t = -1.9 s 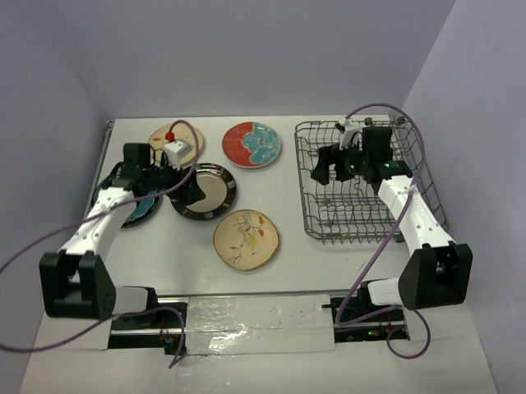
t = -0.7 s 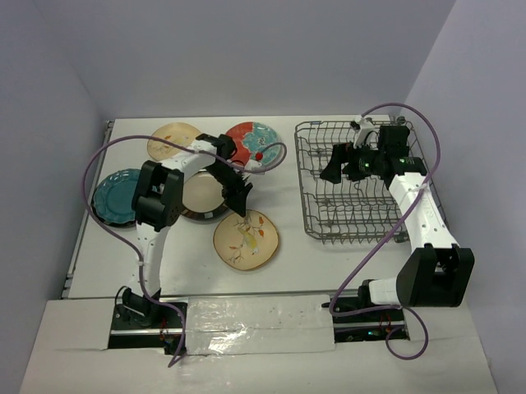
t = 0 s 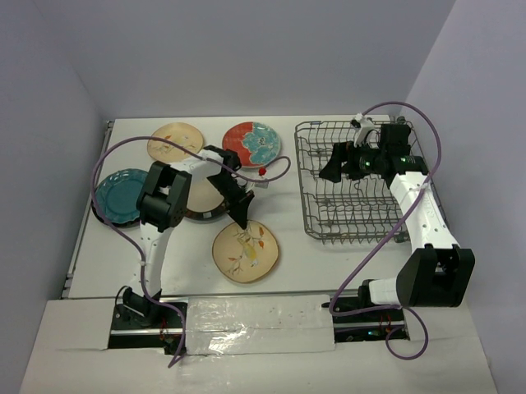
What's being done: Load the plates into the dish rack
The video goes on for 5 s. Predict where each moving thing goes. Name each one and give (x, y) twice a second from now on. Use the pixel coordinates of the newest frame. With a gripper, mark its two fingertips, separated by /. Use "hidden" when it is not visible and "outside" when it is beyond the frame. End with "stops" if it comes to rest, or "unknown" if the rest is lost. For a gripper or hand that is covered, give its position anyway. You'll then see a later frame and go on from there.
beige plate with bird design: (245, 251) (246, 238) (247, 220) (250, 219) (252, 217) (254, 214) (302, 175) (332, 166) (327, 174) (322, 177) (314, 179)
robot's left gripper: (246, 227)/(246, 228) (246, 204)/(246, 205) (242, 191)/(242, 192) (244, 189)/(244, 189) (245, 188)/(245, 189) (245, 181)/(246, 189) (197, 138)/(216, 146) (179, 141)/(204, 141) (173, 150)/(199, 149) (166, 153)/(192, 151) (161, 153)/(186, 149)
robot's right gripper: (320, 174)/(340, 169) (310, 173)/(331, 169) (278, 182)/(297, 170) (266, 200)/(280, 186) (264, 201)/(269, 195) (269, 199)/(270, 198) (330, 160)/(333, 159) (345, 160)/(349, 160) (335, 162)/(338, 161) (316, 165)/(334, 158) (296, 170)/(321, 159)

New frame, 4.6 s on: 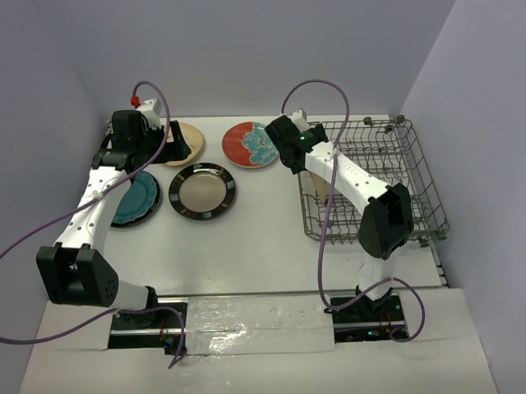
beige plate with bird design: (321, 177) (312, 179) (306, 181) stops
beige plate with bird design: (176, 144) (176, 144) (176, 144) (176, 144) (176, 144) (176, 144) (177, 143) (169, 132) (180, 128) (227, 153) (259, 171)
robot's left gripper: (164, 153)/(190, 150) (160, 153)/(184, 149) (155, 150)/(179, 150) (147, 145)/(167, 151) (140, 152)/(153, 143) (148, 152)/(156, 143) (158, 150)/(158, 149) (152, 145)/(152, 145) (142, 115)/(142, 115) (215, 157)/(215, 157) (226, 155)/(226, 155)
robot's right gripper: (309, 165)/(332, 155) (292, 174)/(317, 163) (275, 174)/(302, 164) (294, 138)/(321, 137) (290, 146)/(315, 144) (290, 146)/(314, 144) (290, 146)/(313, 144) (290, 145)/(313, 144) (285, 141)/(306, 139) (264, 155)/(281, 148) (269, 160)/(271, 159)

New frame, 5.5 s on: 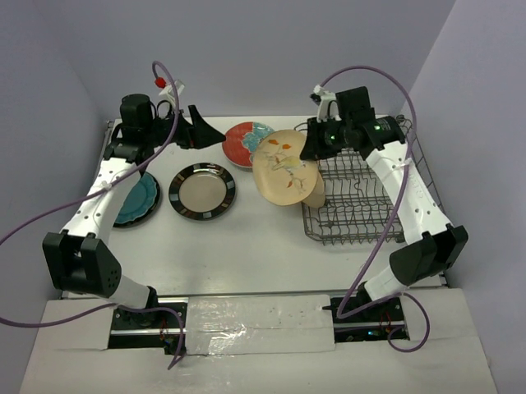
beige plate with bird design: (285, 167) (342, 158) (341, 165) (333, 172) (323, 176) (315, 177) stops
robot's left gripper: (210, 136)/(225, 136) (186, 135)/(209, 131) (176, 137)/(201, 132) (170, 137)/(195, 132) (164, 140)/(188, 134) (159, 147)/(179, 143) (152, 156)/(172, 152) (124, 172)/(146, 168) (109, 205)/(132, 218) (115, 207)/(132, 222) (123, 206)/(138, 221)
robot's right gripper: (302, 155)/(305, 155) (359, 146)/(363, 145) (346, 153)/(350, 151) (333, 158)/(339, 154) (312, 165)/(331, 155) (293, 170)/(312, 161) (284, 164)/(304, 156) (283, 155)/(305, 147) (283, 159)/(304, 151) stops

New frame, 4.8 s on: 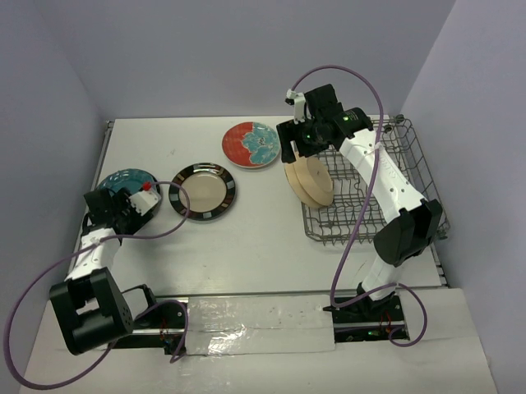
teal scalloped plate: (125, 196) (125, 196) (124, 194) (122, 191) (125, 188) (134, 179) (147, 169) (185, 156) (225, 168) (244, 176) (251, 171)
robot's left gripper: (121, 206)/(136, 221) (128, 203)/(141, 219) (128, 201)/(137, 216) (131, 209)/(132, 211) (129, 205)/(130, 207) (137, 196)/(138, 197) (143, 186)/(143, 188) (177, 177)/(177, 178) (216, 189)/(216, 190) (224, 195)/(224, 196) (221, 192)/(221, 194)
robot's right gripper: (283, 160)/(304, 151) (284, 159)/(305, 151) (285, 159)/(306, 151) (285, 162)/(305, 154) (280, 166)/(299, 159) (272, 161)/(291, 155) (268, 157)/(286, 152) (257, 156)/(274, 155) (256, 160)/(269, 161) (257, 167)/(266, 169) (263, 168)/(263, 169)

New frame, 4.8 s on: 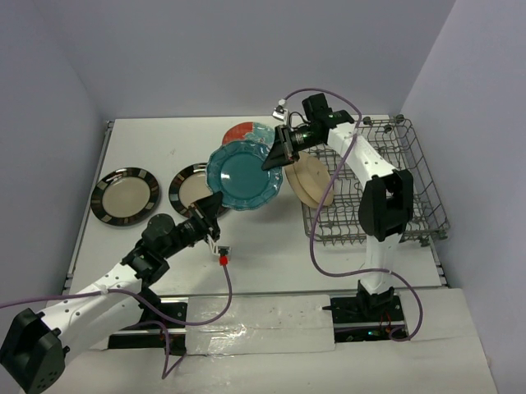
teal scalloped plate: (244, 175) (265, 163) (327, 148) (345, 157) (342, 169) (338, 174) (331, 176) (325, 177) stops
robot's left gripper: (222, 193)/(222, 194) (210, 169)/(213, 185) (176, 121)/(203, 141) (168, 141)/(198, 147) (163, 145)/(194, 149) (159, 144)/(190, 147) (156, 146)/(187, 148) (154, 146)/(185, 147) (147, 154)/(175, 155) (165, 147)/(186, 145) (213, 146)/(223, 140)
robot's right gripper: (262, 169)/(263, 169) (281, 159)/(282, 160) (348, 137)/(352, 137) (360, 161)/(363, 161) (351, 158)/(355, 158) (344, 166)/(348, 165) (325, 171)/(344, 164) (309, 172)/(329, 164) (293, 168)/(320, 158) (306, 150)/(333, 147) (317, 146)/(342, 146)

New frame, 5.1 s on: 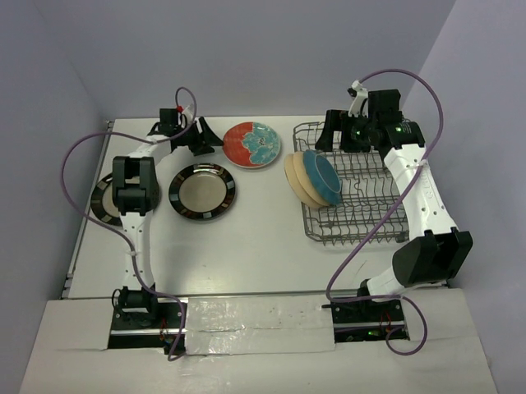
red plate with teal flower: (251, 145) (253, 145) (245, 141) (237, 139) (251, 149) (258, 159) (269, 162) (291, 153) (343, 149) (356, 165) (351, 168)
robot's left gripper: (215, 150)/(224, 143) (230, 150)/(234, 145) (231, 148)/(231, 148) (207, 133)/(207, 133) (223, 135)/(223, 135) (233, 154)/(233, 154) (237, 157)/(237, 157) (223, 146)/(235, 142) (172, 122)/(198, 117) (164, 135)/(191, 130) (162, 136)/(190, 131)
robot's right gripper: (317, 146)/(342, 146) (317, 146)/(342, 147) (317, 145)/(342, 146) (307, 145)/(328, 147) (290, 144)/(308, 144) (277, 162)/(292, 161) (279, 165)/(280, 165) (308, 153)/(310, 154) (378, 144)/(384, 144) (363, 166)/(368, 165) (357, 162)/(361, 161)

